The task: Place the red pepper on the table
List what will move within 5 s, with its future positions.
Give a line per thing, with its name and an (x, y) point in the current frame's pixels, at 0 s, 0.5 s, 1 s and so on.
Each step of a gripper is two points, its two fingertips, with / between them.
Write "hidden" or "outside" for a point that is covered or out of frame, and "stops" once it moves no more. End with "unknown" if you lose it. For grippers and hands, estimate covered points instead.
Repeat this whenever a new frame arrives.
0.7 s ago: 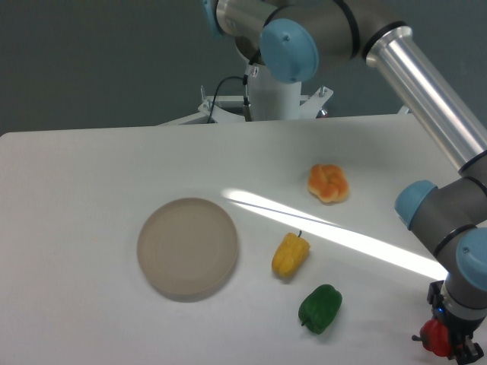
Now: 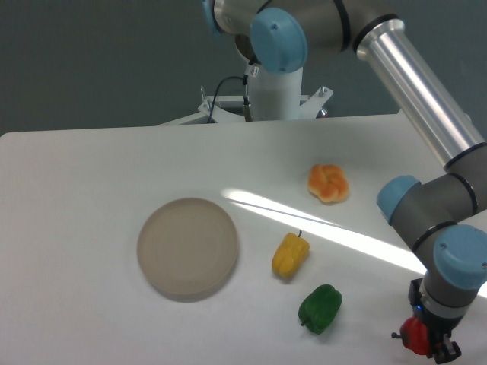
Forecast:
red pepper: (419, 335) (386, 291) (369, 250) (405, 229) (412, 219) (402, 214) (393, 210) stops
gripper: (435, 353)/(421, 321) (387, 311)/(374, 281) (371, 264)/(363, 235) (423, 242)/(417, 214) (413, 234)/(412, 208) (400, 228)/(400, 203) (394, 224)/(394, 199) (392, 226)/(392, 201) stops

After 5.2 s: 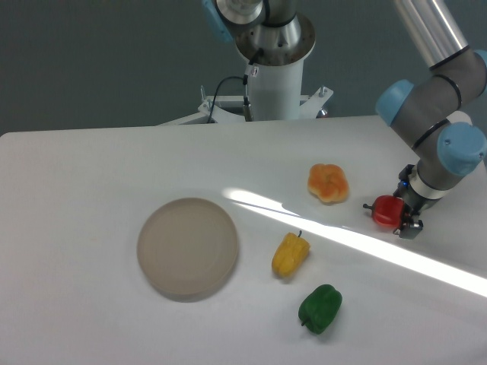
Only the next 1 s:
gripper: (399, 231)/(398, 196) (408, 234)/(406, 198) (451, 260)/(444, 221)

